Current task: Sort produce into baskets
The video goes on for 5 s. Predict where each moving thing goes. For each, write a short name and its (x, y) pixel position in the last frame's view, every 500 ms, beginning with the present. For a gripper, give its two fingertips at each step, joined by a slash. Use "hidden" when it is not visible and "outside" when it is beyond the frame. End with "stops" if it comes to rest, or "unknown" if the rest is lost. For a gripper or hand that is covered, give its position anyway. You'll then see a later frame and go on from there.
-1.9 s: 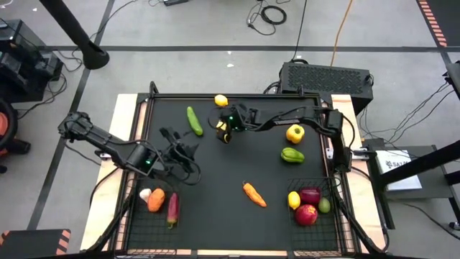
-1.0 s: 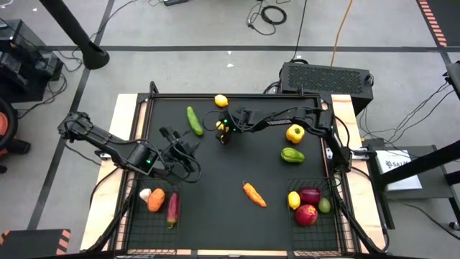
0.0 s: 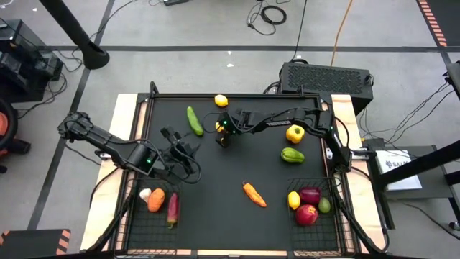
yellow lemon: (221, 127) (229, 140) (237, 153) (263, 177) (292, 205) (316, 228) (317, 234) hidden hidden hidden hidden
left gripper: (191, 132)/(200, 145) (192, 133)/(200, 146) (193, 134)/(200, 147) (194, 135)/(202, 148) (195, 136)/(204, 149) (198, 134)/(207, 148) (209, 123)/(217, 136) (216, 111)/(219, 123) (221, 106)/(222, 119) (224, 104)/(226, 116) (228, 102)/(230, 113)
right gripper: (218, 122)/(221, 134) (227, 134)/(230, 147) (236, 146)/(239, 159) (262, 171)/(264, 184) (292, 198)/(293, 211) (316, 221)/(316, 234) (316, 227)/(316, 240) (295, 185)/(290, 204) (289, 173)/(282, 193) (288, 171)/(280, 191) (287, 169)/(278, 189)

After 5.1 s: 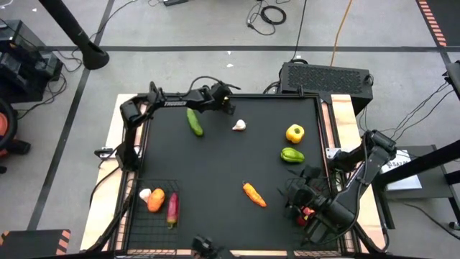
yellow lemon: hidden hidden (223, 101) (219, 114) (213, 135) (195, 148) (192, 151) (189, 159) hidden hidden (185, 165)
left gripper: (229, 101)/(231, 113) (227, 99)/(229, 111) (226, 97)/(228, 108) (229, 102)/(230, 115) (236, 113)/(235, 127) (214, 132)/(211, 147) (190, 151)/(199, 154) (183, 163)/(195, 163) (180, 171)/(193, 175) (179, 171)/(193, 177) (180, 168)/(196, 170)
right gripper: (287, 169)/(277, 189) (287, 170)/(277, 189) (287, 170)/(277, 189) (287, 170)/(278, 189) (287, 170)/(278, 190) (287, 174)/(278, 194) (284, 177)/(276, 197) stops

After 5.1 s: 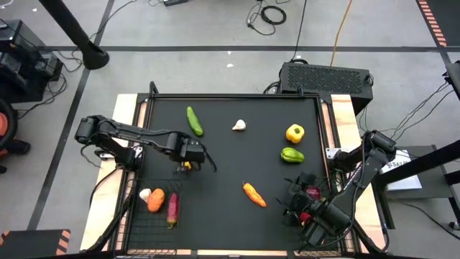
yellow lemon: (185, 165) (185, 165) (185, 165) hidden hidden hidden hidden hidden (236, 187) (238, 195) (239, 197)
left gripper: (180, 167)/(197, 168) (180, 165)/(195, 167) (180, 163)/(194, 165) (181, 163)/(192, 167) (182, 163)/(191, 169) (186, 163)/(192, 170) (195, 161)/(196, 170) (216, 163)/(212, 173) (241, 182)/(234, 194) (243, 190)/(235, 201) (243, 191)/(235, 203)
right gripper: (283, 178)/(275, 198) (281, 175)/(273, 194) (279, 171)/(271, 190) (279, 175)/(271, 193) (278, 178)/(270, 197) (278, 180)/(270, 199) (277, 180)/(270, 199) (276, 181)/(271, 200) (261, 190)/(261, 209) (248, 190)/(248, 209) (242, 190)/(241, 207)

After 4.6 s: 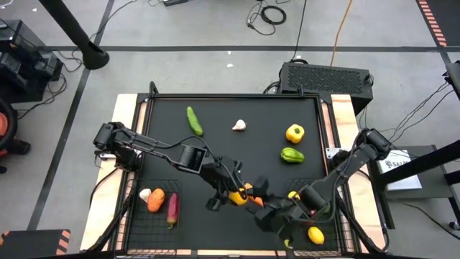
yellow lemon: (238, 196) (239, 197) (240, 198) (251, 202) (265, 207) hidden hidden (326, 194) stops
left gripper: (242, 191)/(235, 202) (243, 191)/(236, 203) (243, 189)/(234, 204) (238, 177)/(230, 198) (229, 162)/(224, 184) (225, 160)/(220, 178) (225, 160)/(220, 176) stops
right gripper: (245, 190)/(245, 209) (241, 189)/(240, 207) (240, 191)/(239, 205) (251, 196)/(248, 208) (278, 203)/(274, 214) (310, 208)/(304, 217) (325, 201)/(316, 207) (330, 195)/(319, 198) stops

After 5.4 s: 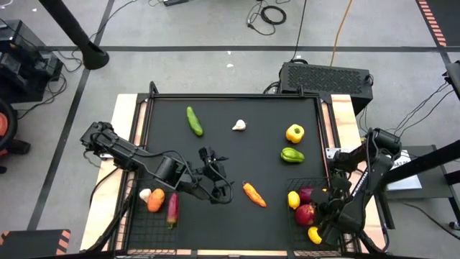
orange carrot: (254, 194) (254, 194) (254, 194) (254, 194) (254, 194) (254, 195) (253, 196) (228, 209) (185, 229) (162, 236) (157, 237)
left gripper: (229, 158)/(223, 176) (236, 165)/(230, 183) (248, 184)/(241, 201) (257, 186)/(249, 203) (254, 188)/(246, 197) (254, 189)/(247, 198) (252, 191)/(246, 199) (226, 204)/(220, 212) (183, 224)/(178, 234) (160, 231)/(156, 241) (156, 232)/(151, 241)
right gripper: (333, 196)/(319, 197) (332, 193)/(316, 194) (318, 181)/(303, 194) (314, 181)/(298, 194) (305, 180)/(291, 194) (305, 180)/(291, 194) (305, 180)/(291, 194) (305, 180)/(291, 194) (305, 180)/(290, 193) (296, 182)/(287, 192) (285, 184)/(283, 191)

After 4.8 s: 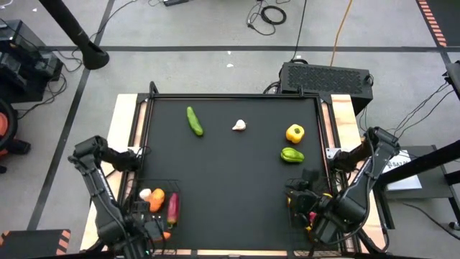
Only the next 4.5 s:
left gripper: (155, 229)/(151, 239) (156, 237)/(152, 245) (168, 217)/(166, 225) (179, 197)/(180, 205) (191, 177)/(194, 185) stops
right gripper: (287, 185)/(284, 192) (282, 183)/(281, 190) (266, 163)/(266, 172) (250, 143)/(251, 154) (234, 124)/(236, 137) (235, 126)/(236, 140) (235, 128)/(236, 142) (235, 129)/(236, 144) (234, 126)/(236, 140) (235, 126)/(236, 138)

